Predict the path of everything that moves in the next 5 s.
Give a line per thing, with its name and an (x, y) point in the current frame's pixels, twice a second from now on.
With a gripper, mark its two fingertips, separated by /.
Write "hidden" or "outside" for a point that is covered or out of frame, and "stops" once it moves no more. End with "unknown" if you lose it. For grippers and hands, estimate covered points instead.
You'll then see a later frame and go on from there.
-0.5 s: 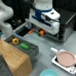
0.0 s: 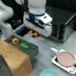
orange toy carrot: (36, 34) (33, 37) (31, 40) (29, 43) (29, 47) (31, 49) stops
robot gripper: (34, 33)/(39, 36) (31, 36)/(36, 38) (28, 39)/(33, 41) (27, 42)/(32, 44) (26, 44)/(32, 47) (25, 44)/(33, 48) (24, 43)/(34, 48) (24, 40)/(32, 45) (28, 37)/(33, 43) (33, 33)/(35, 40) (38, 30)/(36, 38)

